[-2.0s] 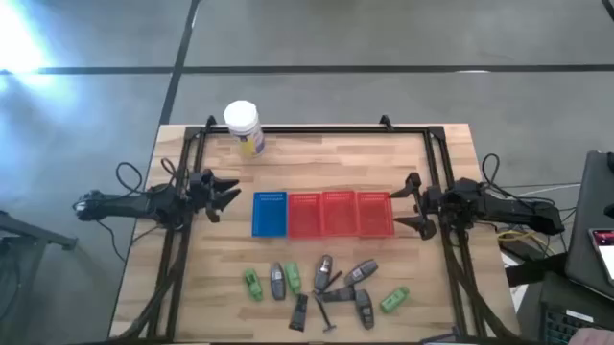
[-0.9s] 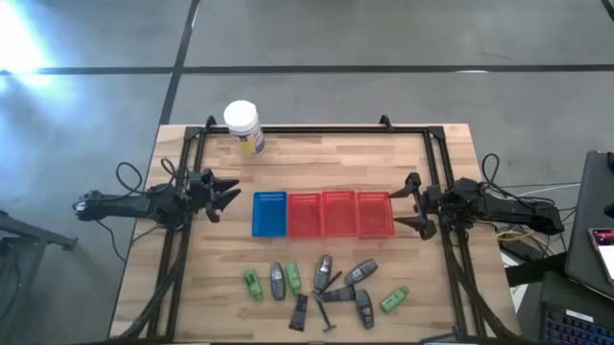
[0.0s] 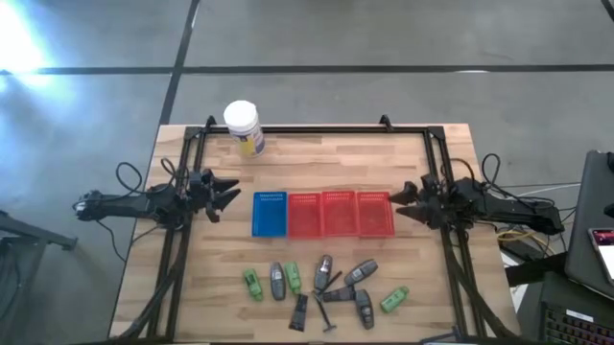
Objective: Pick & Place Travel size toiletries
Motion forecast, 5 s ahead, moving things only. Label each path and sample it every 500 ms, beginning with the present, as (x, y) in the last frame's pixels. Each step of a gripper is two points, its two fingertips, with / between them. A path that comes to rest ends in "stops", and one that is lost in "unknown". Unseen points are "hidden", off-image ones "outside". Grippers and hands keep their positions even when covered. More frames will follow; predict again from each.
robot's right gripper: (395, 209)/(387, 201) (431, 186)/(412, 177) (459, 178)/(437, 165) (418, 196)/(399, 195) (399, 243)/(388, 241) (416, 274)/(411, 261) (422, 302)/(411, 283) (414, 308)/(401, 285) (403, 308)/(391, 288) (402, 306)/(391, 287) (402, 302)/(398, 293)

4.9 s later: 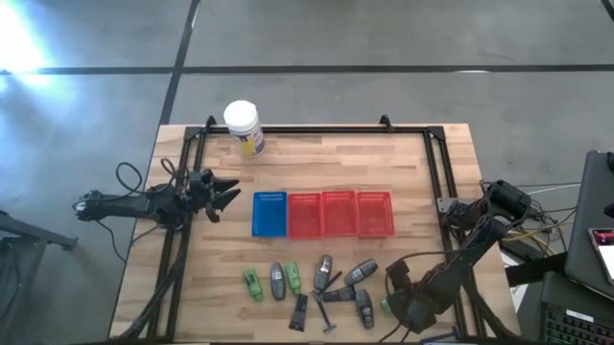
green bottle: (395, 300) (399, 272) (375, 208) (363, 213) (359, 213) (353, 213) (345, 219) (341, 225) (336, 226) (329, 226) (324, 222)
robot's left gripper: (239, 183)/(241, 191) (239, 183)/(241, 191) (239, 183)/(241, 191) (239, 183)/(241, 191) (236, 176)/(233, 175) (231, 167)/(229, 166) (266, 184)/(269, 196) (298, 199)/(294, 211) (320, 205)/(313, 216) (327, 211)/(319, 221) (324, 212)/(318, 222)
robot's right gripper: (401, 303)/(396, 293) (395, 275)/(398, 267) (367, 213)/(373, 213) (358, 220)/(364, 220) (355, 218)/(360, 217) (351, 219)/(357, 218) (340, 230)/(345, 229) (337, 231)/(340, 229) (334, 234)/(338, 232) (328, 233)/(331, 230) (323, 228)/(326, 225)

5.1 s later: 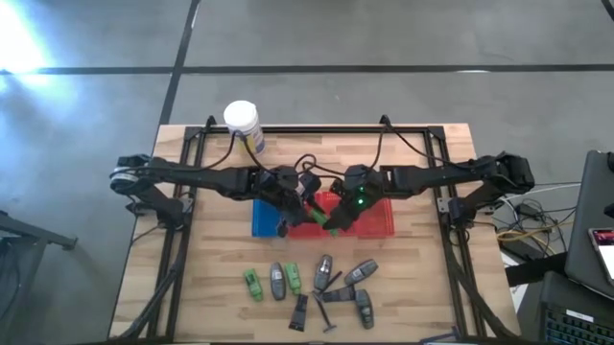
green bottle: (323, 221) (314, 219) (305, 216) (301, 215) (305, 215) stops
green bottle: (253, 285) (253, 285) (253, 285) (253, 285) (253, 285) (253, 285) (253, 285) (253, 285) (253, 285) (262, 263) (273, 235)
robot's left gripper: (324, 213)/(318, 221) (317, 212)/(313, 219) (295, 209)/(291, 215) (305, 208)/(300, 213) (309, 206)/(302, 213) (294, 197)/(287, 207) (254, 261)/(242, 270) (259, 269)/(248, 281) (258, 272)/(244, 285) (259, 275)/(248, 285) (253, 252)/(249, 261)
robot's right gripper: (323, 227)/(326, 224) (322, 227)/(327, 222) (342, 214)/(350, 204) (346, 209)/(355, 200) (347, 209)/(355, 201) (348, 211)/(356, 203) stops

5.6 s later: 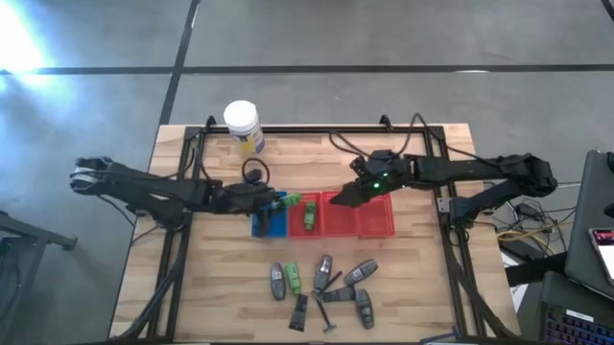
green bottle: (286, 201) (292, 203) (298, 205) (301, 207) (301, 210) (300, 217) stops
green bottle: (293, 277) (293, 277) (293, 277) (293, 277) (293, 277) (293, 277) (293, 277) (293, 277) (295, 275) (300, 255) (304, 235)
robot's left gripper: (284, 196)/(286, 206) (297, 196)/(299, 206) (290, 201)/(296, 206) (299, 215)/(306, 216) (295, 218)/(303, 218) (295, 218)/(305, 223) (295, 245)/(285, 258) (298, 269)/(285, 278) (302, 273)/(289, 282) (296, 270)/(288, 277) (303, 244)/(300, 253)
robot's right gripper: (328, 202)/(337, 199) (312, 201)/(322, 200) (323, 189)/(334, 188) (329, 188)/(341, 186) (331, 189)/(342, 187) (331, 191)/(344, 188) (334, 196)/(346, 192) (336, 198)/(349, 194) (337, 200)/(350, 196) (338, 201)/(350, 196) (347, 188)/(358, 186)

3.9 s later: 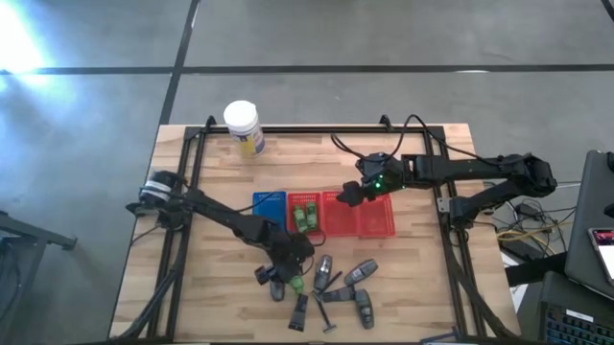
green bottle: (295, 279) (299, 259) (303, 239) (305, 217) (302, 207) (305, 212) (306, 216) stops
robot's left gripper: (302, 273)/(289, 282) (297, 270)/(287, 279) (301, 256)/(296, 264) (298, 206)/(304, 208) (294, 209)/(301, 208) (303, 214)/(312, 214) (301, 215)/(313, 216) (285, 266)/(278, 281) (281, 276)/(270, 288) (281, 278)/(272, 292) (284, 282)/(275, 296)
robot's right gripper: (336, 199)/(350, 196) (338, 200)/(351, 196) (344, 193)/(355, 190) (353, 178)/(367, 177) (353, 181)/(369, 177) (356, 184)/(369, 176) (357, 185)/(370, 176) (357, 189)/(368, 179) (357, 189)/(368, 180) (357, 189)/(369, 181) (358, 192)/(371, 184)

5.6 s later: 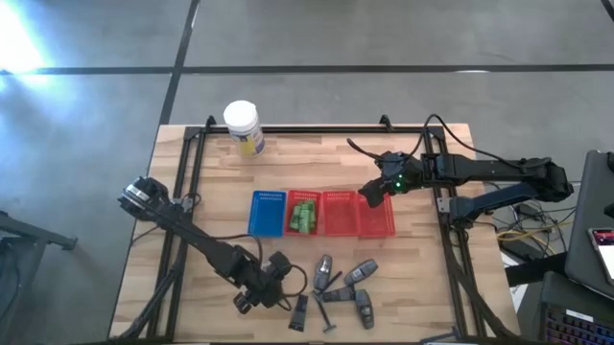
robot's left gripper: (282, 286)/(271, 298) (285, 287)/(274, 299) (284, 286)/(273, 299) (283, 285)/(273, 298) (283, 283)/(272, 297) (284, 281)/(271, 298) (283, 277)/(270, 292) (278, 273)/(264, 287) stops

